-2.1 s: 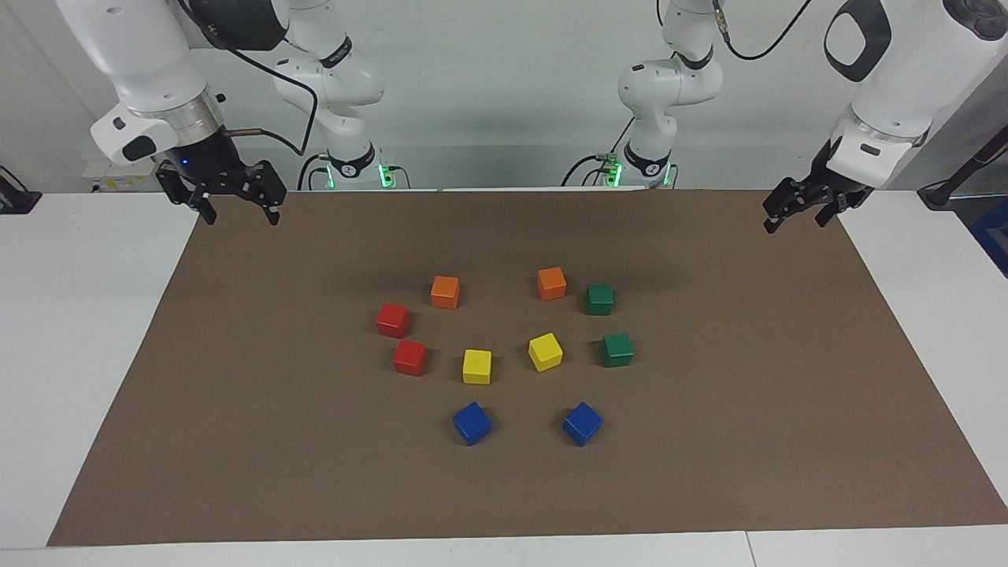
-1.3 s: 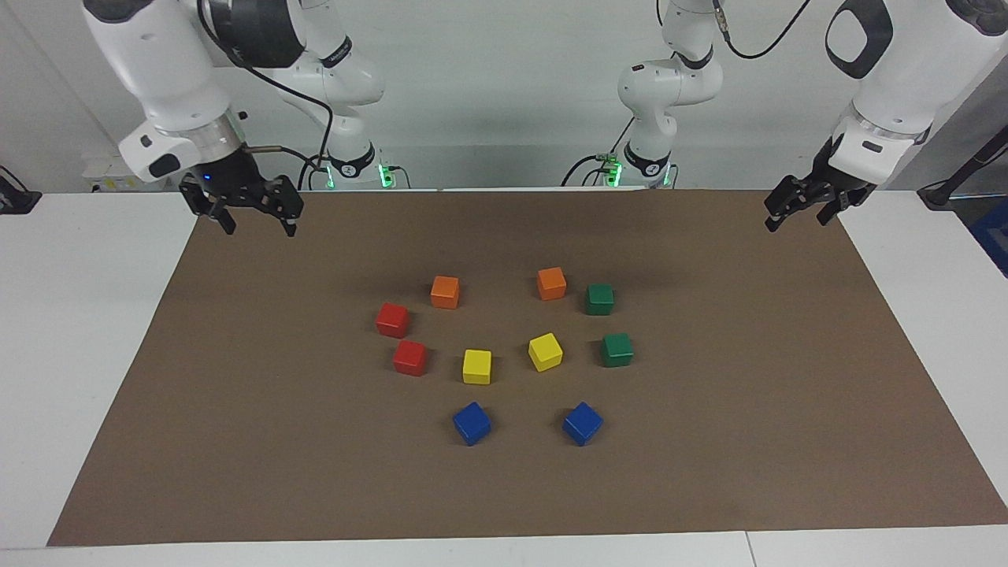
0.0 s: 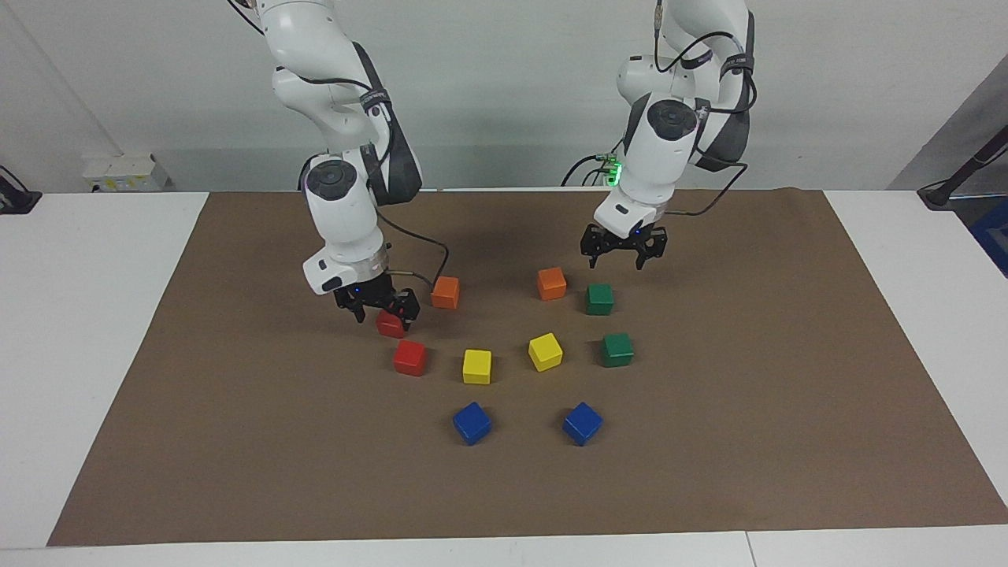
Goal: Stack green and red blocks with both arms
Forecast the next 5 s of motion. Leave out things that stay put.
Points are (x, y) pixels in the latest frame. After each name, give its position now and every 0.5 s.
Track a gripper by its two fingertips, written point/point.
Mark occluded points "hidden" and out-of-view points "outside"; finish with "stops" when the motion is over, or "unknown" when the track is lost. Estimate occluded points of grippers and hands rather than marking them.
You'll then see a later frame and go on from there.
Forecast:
red block: (392, 320) (392, 320) (392, 320) (389, 322) (353, 330) (288, 347) stops
green block: (599, 299) (599, 299) (599, 299) (597, 300) (649, 300) (762, 300) (784, 308) (780, 315) stops
robot's left gripper: (595, 264)/(638, 266) (586, 284)/(627, 285) (581, 298)/(621, 299) (573, 305)/(606, 306) (616, 310)/(639, 309) (744, 303)/(767, 302) (765, 312)/(787, 312) (764, 318)/(786, 318) (767, 321)/(791, 321) (766, 320)/(806, 319) (780, 314)/(826, 316)
robot's right gripper: (364, 321)/(406, 328) (369, 317)/(410, 324) (370, 317)/(410, 324) (373, 321)/(405, 325) (310, 339)/(336, 337) (275, 351)/(301, 348) (264, 352)/(309, 345) (242, 325)/(292, 318) (345, 314)/(394, 317) (373, 339)/(418, 348) (380, 351)/(423, 361)

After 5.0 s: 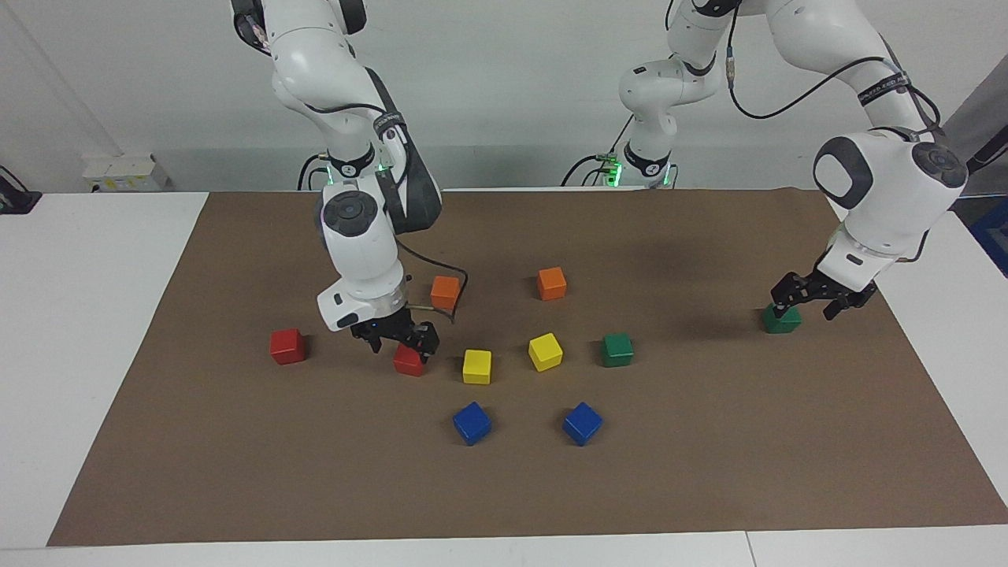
red block: (409, 358) (409, 358) (409, 359) (409, 360) (408, 361) (405, 357) (360, 338) (249, 328) (255, 333) (268, 328) (272, 329)
green block: (616, 350) (616, 350) (616, 350) (616, 350) (618, 351) (688, 339) (793, 320) (812, 317) (806, 316) (802, 313) (803, 309)
robot's left gripper: (784, 314)/(830, 316) (689, 325)/(736, 324) (619, 347)/(664, 348) (594, 352)/(636, 353) (600, 356)/(628, 356) (666, 346)/(691, 344) (785, 319)/(811, 320) (797, 318)/(822, 319) (791, 319)/(815, 321) (785, 316)/(810, 317) (786, 310)/(814, 313)
robot's right gripper: (379, 351)/(423, 360) (392, 357)/(434, 367) (393, 363)/(435, 373) (393, 362)/(434, 372) (390, 360)/(431, 370) (396, 359)/(420, 365) (322, 337)/(352, 337) (236, 337)/(268, 331) (244, 340)/(274, 335) (260, 335)/(288, 329) (264, 337)/(291, 332)

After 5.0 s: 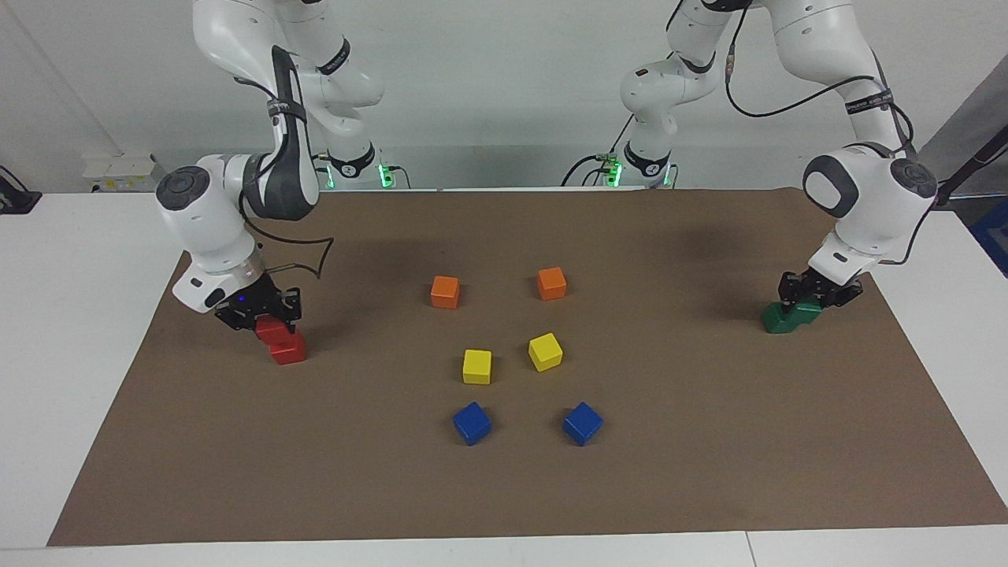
robot's left gripper: (787, 311)/(813, 313) (780, 307)/(823, 312) (799, 296)/(845, 301) (820, 258)/(869, 260) (807, 242)/(855, 237) (803, 233)/(850, 229) (785, 234)/(835, 232) (773, 229)/(823, 227) (770, 225)/(820, 224) (765, 222)/(814, 220) (766, 213)/(815, 212)
robot's right gripper: (263, 336)/(291, 332) (263, 339)/(290, 334) (265, 339)/(293, 334) (266, 342)/(293, 337) (267, 345)/(294, 341) (266, 345)/(295, 341) (256, 344)/(303, 337) (248, 336)/(297, 329) (214, 251)/(272, 245) (206, 195)/(266, 191) (210, 196)/(269, 192)

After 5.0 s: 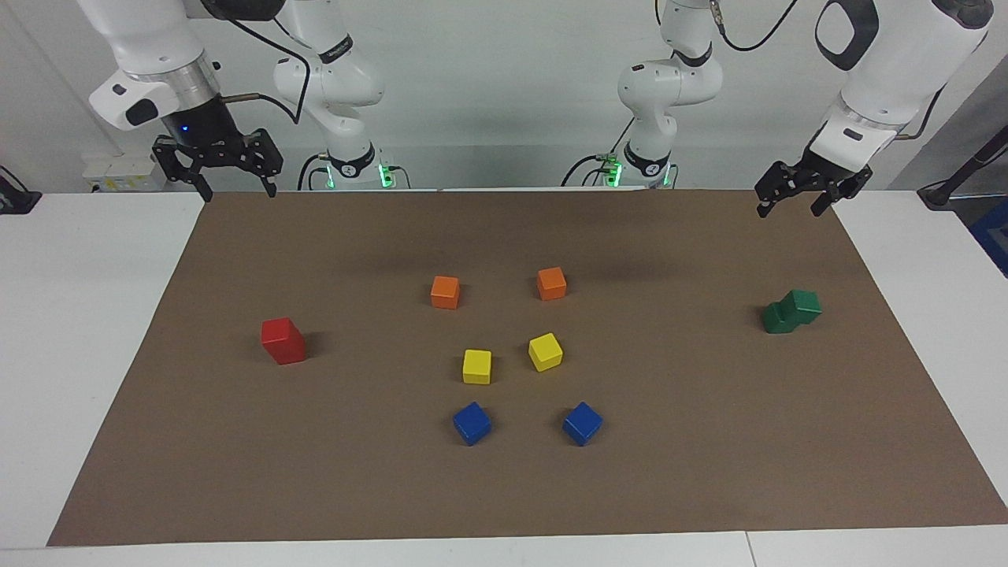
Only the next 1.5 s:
robot's right gripper: (211, 197)/(270, 193) (233, 192)/(291, 189) (217, 197)/(274, 196) (206, 203)/(264, 202)

